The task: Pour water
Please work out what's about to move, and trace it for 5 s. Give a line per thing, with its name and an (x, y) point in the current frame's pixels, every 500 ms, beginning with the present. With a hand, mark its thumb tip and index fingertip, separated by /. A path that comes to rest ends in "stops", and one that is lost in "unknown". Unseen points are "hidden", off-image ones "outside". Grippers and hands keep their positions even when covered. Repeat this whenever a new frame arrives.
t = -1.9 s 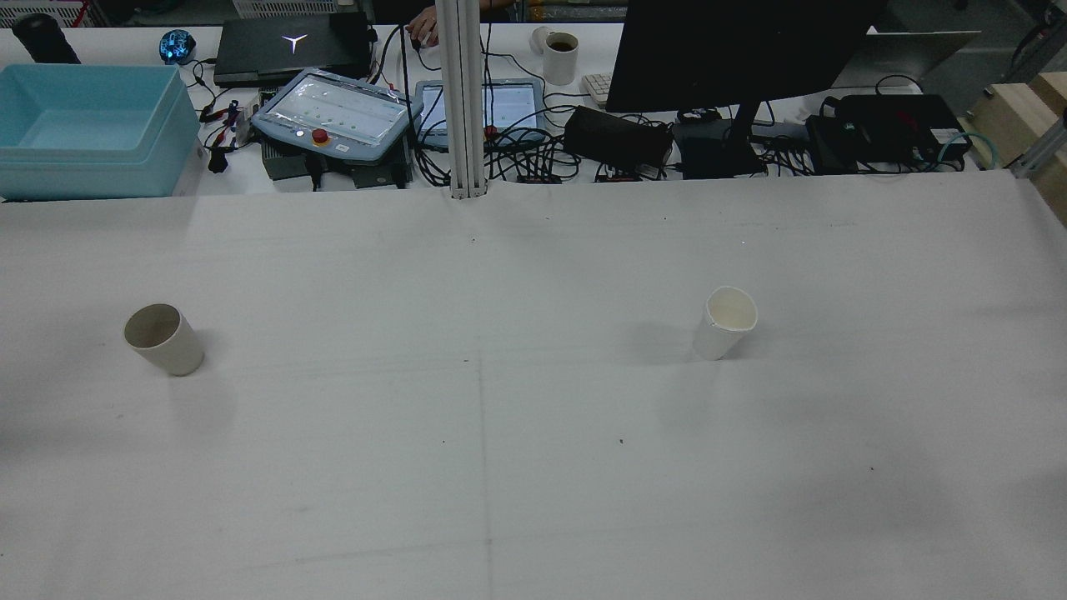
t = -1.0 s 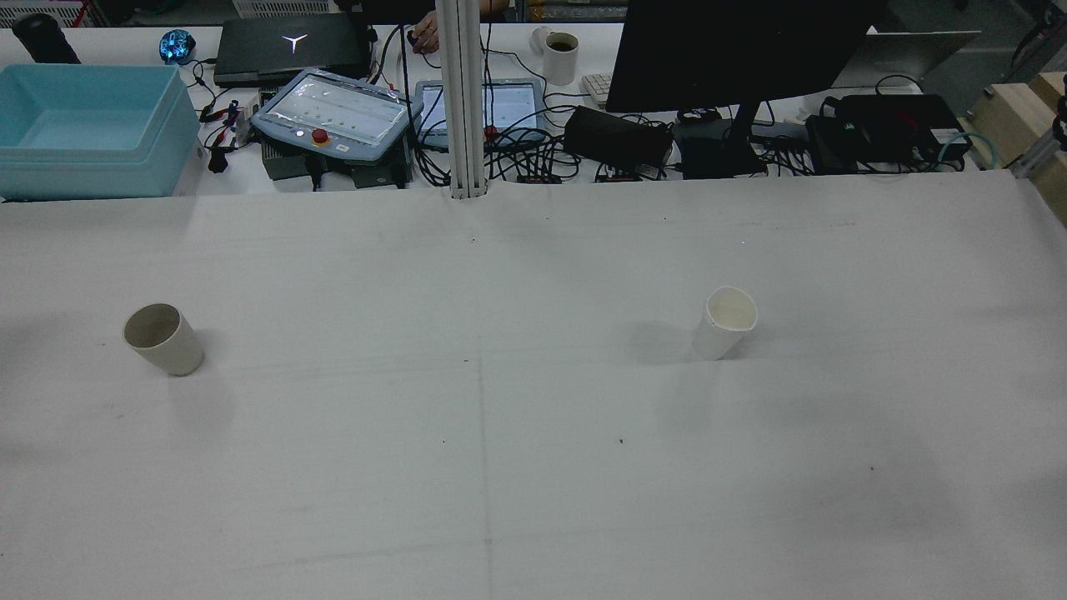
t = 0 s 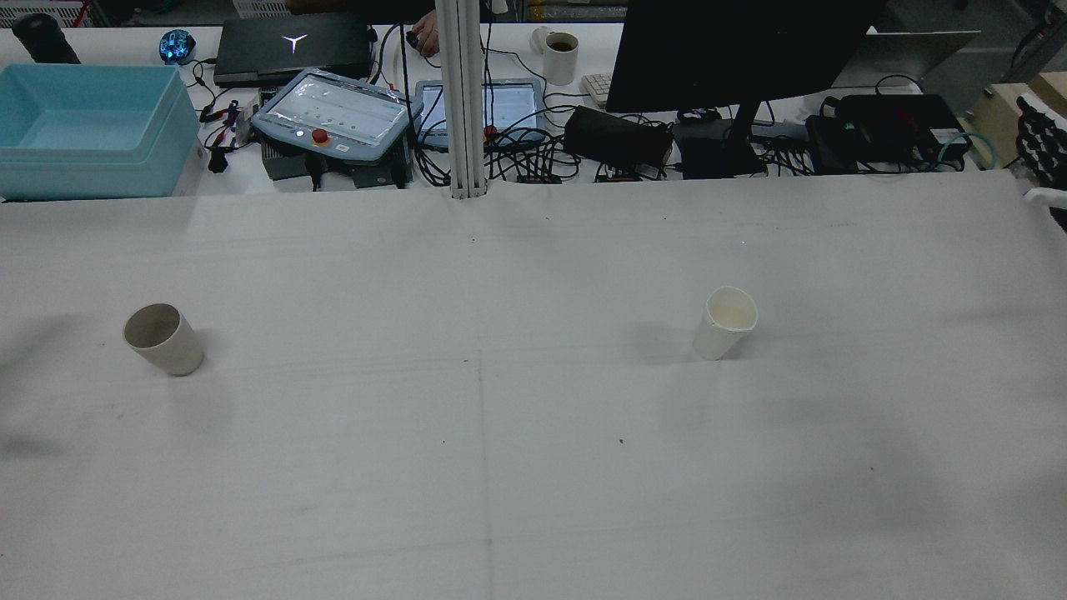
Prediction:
left robot hand: outside outside (34, 398)/(52, 253) (72, 410)/(88, 269) (101, 416)/(115, 277) (121, 415)/(134, 278) (128, 404)/(140, 270) (135, 392)/(146, 262) (145, 389)/(155, 262) (159, 394)/(168, 269) (172, 393)/(179, 270)
right robot hand: (1025, 197)/(1019, 97) (1022, 198)/(1014, 100) (1020, 199)/(1010, 103) (1021, 201)/(1011, 106) (1021, 202)/(1013, 108) (1022, 204)/(1014, 111) stops

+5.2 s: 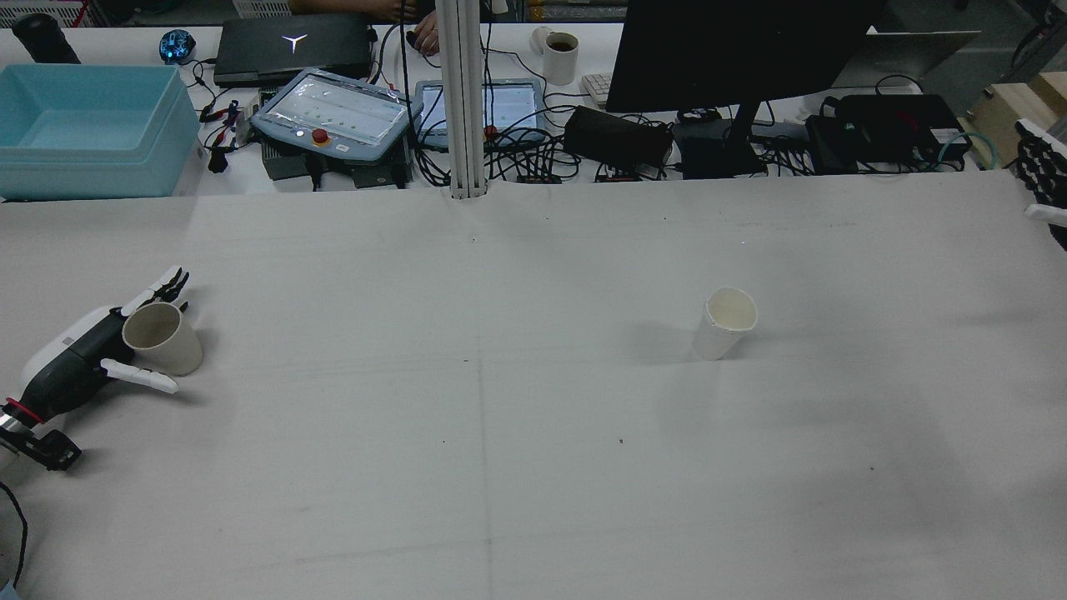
beige paper cup: (162, 338) (162, 338) (160, 338) (154, 335) (147, 326) (132, 314) (111, 301) (90, 287) (63, 271) (55, 269) (49, 273)
left robot hand: (177, 388)/(182, 267) (182, 386)/(189, 274) (187, 376)/(195, 295) (185, 362)/(194, 316) (180, 353)/(181, 305) (165, 339)/(164, 292) (143, 321)/(144, 276) (122, 304)/(125, 261) (92, 286)/(98, 244) (83, 284)/(90, 241) (79, 286)/(85, 245)
right robot hand: (1025, 210)/(1019, 118) (1027, 211)/(1019, 120) (1027, 210)/(1019, 118) (1027, 210)/(1019, 118) (1027, 210)/(1019, 118) (978, 216)/(973, 124) (902, 224)/(903, 132) (827, 233)/(833, 140) (745, 292)/(749, 190) (735, 335)/(738, 232) (725, 360)/(730, 259)

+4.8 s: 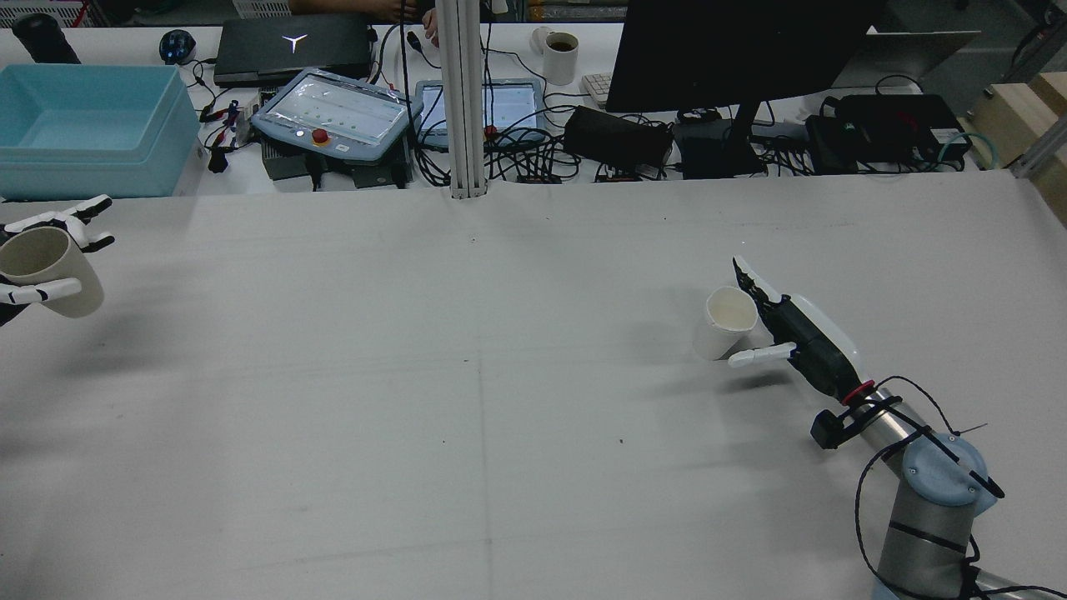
beige paper cup: (50, 272) (46, 274) (44, 276) (42, 278) (40, 281) (38, 283) stops
left robot hand: (80, 285)/(87, 243) (76, 289)/(83, 247) (75, 291)/(82, 250) (74, 293)/(80, 251) (72, 295)/(77, 255) (69, 297)/(75, 256) (67, 298)/(73, 257) stops
right robot hand: (729, 360)/(734, 258) (719, 359)/(723, 260) (720, 354)/(723, 257) (714, 346)/(708, 265) (705, 341)/(692, 293) (706, 343)/(694, 283) (709, 348)/(702, 270) (708, 348)/(699, 289) (707, 345)/(700, 301) (707, 340)/(710, 297) (710, 329)/(721, 286)

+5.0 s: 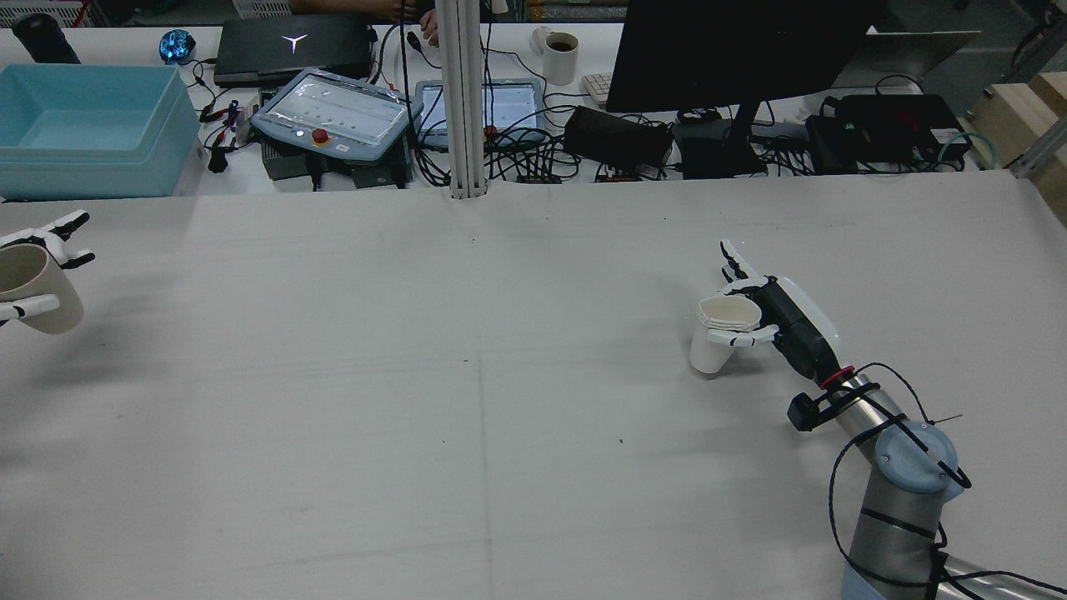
beige paper cup: (30, 288) (51, 283) (188, 241) (329, 280) (431, 310) (455, 316) (461, 312) (465, 310) (461, 309) (332, 272) (202, 235)
white paper cup: (722, 333) (749, 256) (773, 202) (760, 176) (714, 163) (640, 176) (616, 190) (612, 193) (594, 191) (681, 173) (768, 154)
left robot hand: (58, 302)/(65, 262) (80, 299)/(90, 257) (216, 268)/(231, 220) (354, 314)/(371, 263) (454, 348)/(473, 296) (478, 355)/(496, 306) (483, 353)/(501, 302) (487, 352)/(505, 300) (483, 350)/(502, 299) (357, 305)/(373, 258) (232, 260)/(244, 218)
right robot hand: (707, 337)/(719, 293) (734, 262)/(743, 216) (752, 210)/(764, 163) (736, 182)/(749, 133) (683, 173)/(700, 121) (600, 200)/(619, 139) (575, 231)/(591, 156) (570, 240)/(582, 175) (556, 234)/(561, 174) (641, 204)/(643, 153) (726, 174)/(725, 131)

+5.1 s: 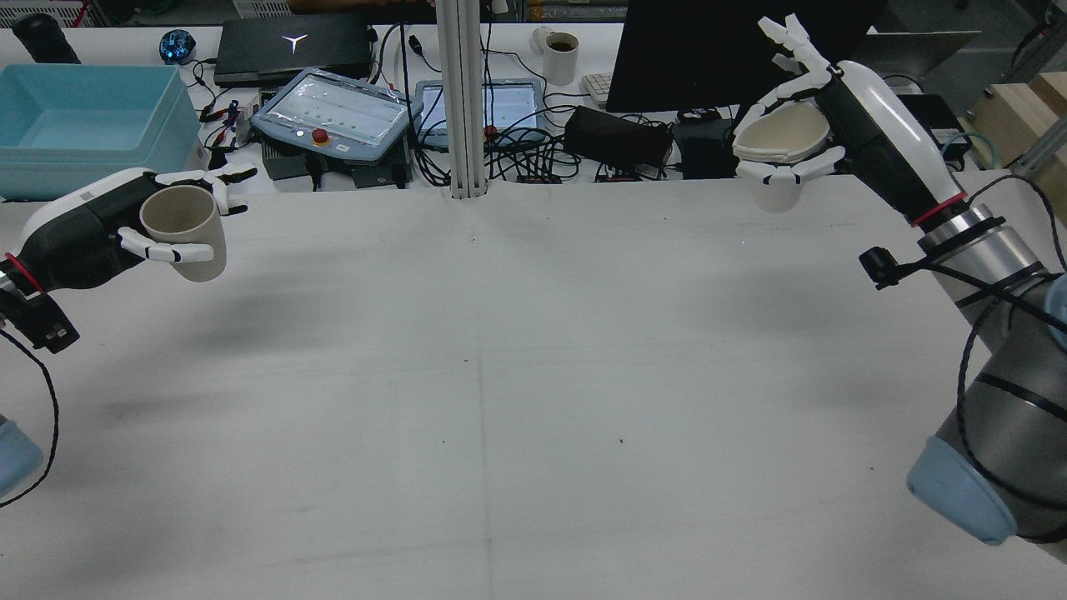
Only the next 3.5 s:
beige paper cup: (183, 230) (86, 259) (23, 290) (0, 317) hidden hidden hidden hidden
white paper cup: (780, 152) (797, 223) (763, 172) (783, 159) (793, 160) stops
left robot hand: (213, 253)/(225, 212) (116, 281)/(129, 238) (53, 309)/(61, 263) (22, 335)/(28, 287) outside outside outside outside
right robot hand: (739, 170)/(737, 128) (783, 201)/(770, 156) (812, 224)/(799, 174) (811, 227)/(803, 160) (806, 225)/(797, 162) (800, 227)/(790, 167) stops

